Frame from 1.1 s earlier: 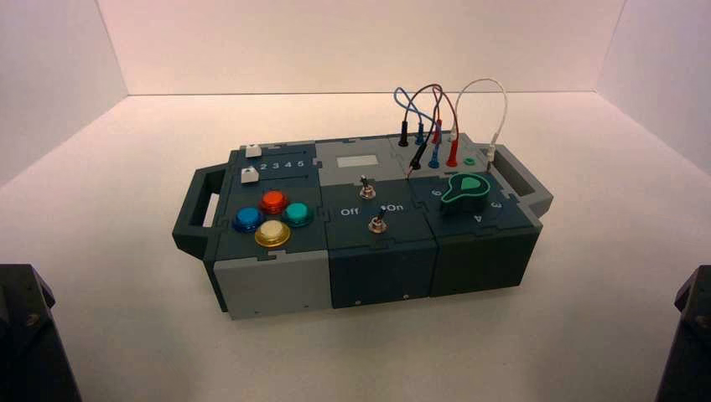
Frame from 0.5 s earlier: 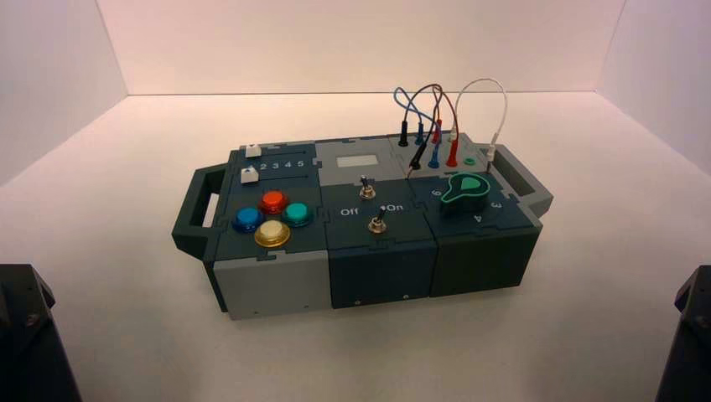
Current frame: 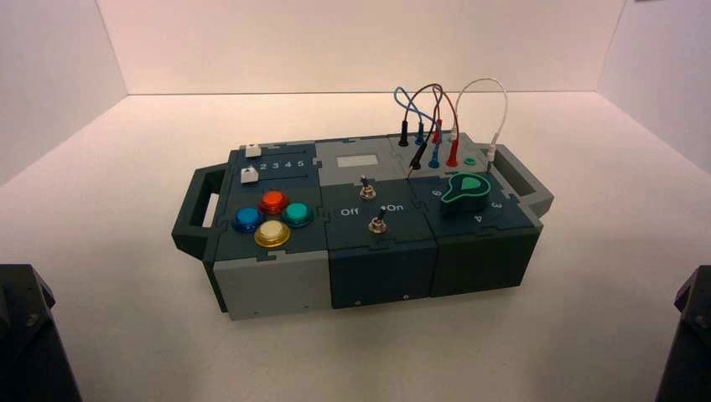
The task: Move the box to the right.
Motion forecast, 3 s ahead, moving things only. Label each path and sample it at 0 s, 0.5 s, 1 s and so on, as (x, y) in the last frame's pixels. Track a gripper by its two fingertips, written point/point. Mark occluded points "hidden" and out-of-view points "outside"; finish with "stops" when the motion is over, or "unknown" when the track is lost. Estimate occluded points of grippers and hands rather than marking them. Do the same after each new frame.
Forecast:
gray control box with buttons: (364, 220) (364, 220) (364, 220) (366, 220) (373, 219) (444, 215) (519, 215)
robot's left gripper: outside (48, 33)/(48, 33) (124, 119)/(124, 119) (178, 198)/(178, 198) (193, 207)/(193, 207) (272, 196)/(272, 196) (344, 193)/(345, 193)

